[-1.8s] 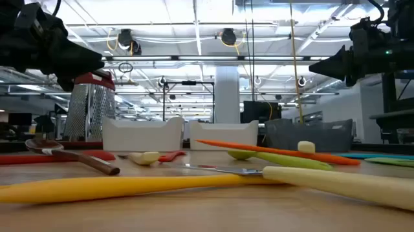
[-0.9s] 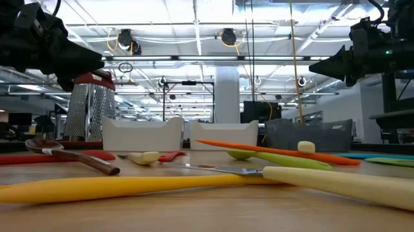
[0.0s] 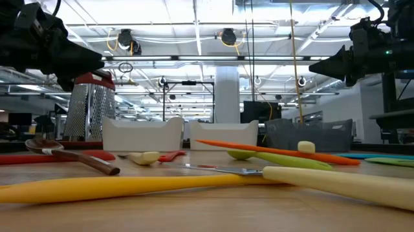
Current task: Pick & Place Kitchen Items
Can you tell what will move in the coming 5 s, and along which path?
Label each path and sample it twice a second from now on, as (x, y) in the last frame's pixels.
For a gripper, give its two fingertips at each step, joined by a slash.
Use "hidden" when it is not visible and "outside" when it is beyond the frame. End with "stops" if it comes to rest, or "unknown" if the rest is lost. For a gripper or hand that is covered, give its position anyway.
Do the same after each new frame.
robot's left gripper: (105, 63)/(102, 57) (105, 64)/(102, 57) (105, 64)/(102, 57) (107, 68)/(106, 64) (106, 71)/(107, 68) stops
robot's right gripper: (308, 69)/(308, 69) (308, 69)/(308, 69) (308, 69)/(308, 69) (309, 70)/(309, 70) (308, 74)/(308, 74) (308, 67)/(308, 67) (307, 65)/(307, 65) (309, 49)/(309, 50) (303, 58)/(303, 58) (298, 65)/(298, 65) (302, 75)/(302, 76)

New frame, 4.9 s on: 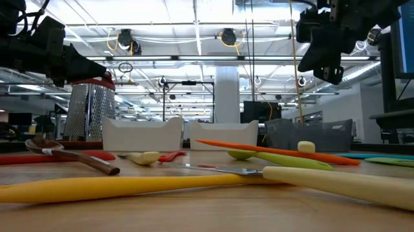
robot's right gripper: (297, 68)/(297, 69) (316, 87)/(316, 87) (308, 70)/(308, 70) (301, 78)/(301, 78) (312, 93)/(313, 94) (310, 100)/(322, 107) (299, 101)/(323, 112) (293, 123)/(317, 131) (288, 132)/(313, 140) (287, 143)/(314, 152) (287, 150)/(314, 160)

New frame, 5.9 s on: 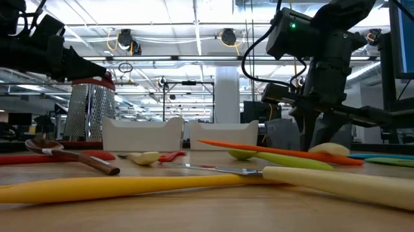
cream-handled knife: (325, 150) (308, 138) (292, 125) (261, 74) hidden hidden hidden (240, 45) (252, 50) (274, 59) (298, 69)
robot's right gripper: (311, 168)/(315, 169) (301, 161)/(305, 162) (273, 125)/(276, 127) (226, 46)/(227, 50) outside outside outside (218, 23)/(218, 27) (229, 53)/(230, 56) (267, 67)/(269, 70) (284, 72)/(285, 74)

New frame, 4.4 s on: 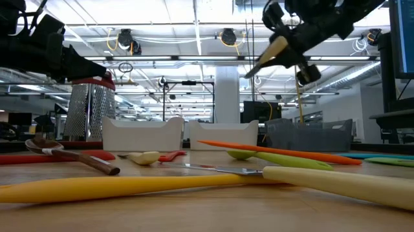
cream-handled knife: (268, 56) (297, 69) (301, 70) (326, 80) (333, 90) (332, 97) (324, 109) (317, 120) (313, 124) (308, 128) (305, 130)
robot's right gripper: (257, 62)/(259, 65) (283, 71)/(284, 73) (289, 67)/(290, 69) (311, 82)/(312, 82) (322, 97)/(322, 96) (328, 101)/(327, 100) (326, 112)/(325, 111) (321, 123)/(319, 122) (312, 124)/(309, 123) (312, 122)/(306, 119) (301, 103)/(296, 100)

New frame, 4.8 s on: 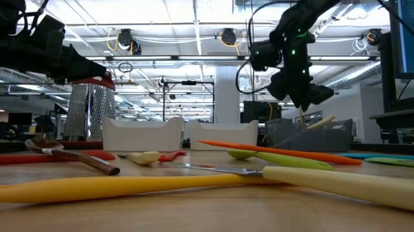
robot's right gripper: (306, 109)/(300, 106) (295, 99)/(294, 97) (296, 94)/(296, 94) (323, 78)/(323, 78) (366, 42)/(366, 42) outside outside outside outside outside outside

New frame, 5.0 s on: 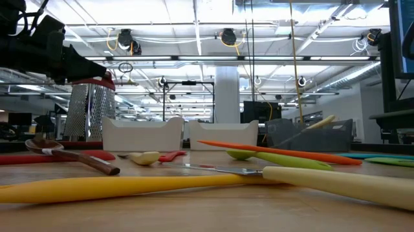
cream-handled knife: hidden hidden hidden hidden (403, 137) (383, 118) (347, 94) (312, 70) (294, 73) (302, 83) (310, 73)
robot's left gripper: (105, 73)/(107, 71) (105, 73)/(107, 71) (105, 73)/(107, 71) (105, 73)/(107, 71) (105, 73)/(107, 71) (106, 73)/(107, 71) (106, 73)/(107, 70) (106, 73)/(107, 70) (106, 73)/(107, 70) (106, 76)/(107, 73) (107, 82)/(108, 80)
robot's right gripper: outside outside outside outside outside outside (363, 57)/(362, 65) (301, 52)/(301, 58) (288, 75)/(289, 79) (300, 86)/(301, 88) (308, 75)/(309, 76)

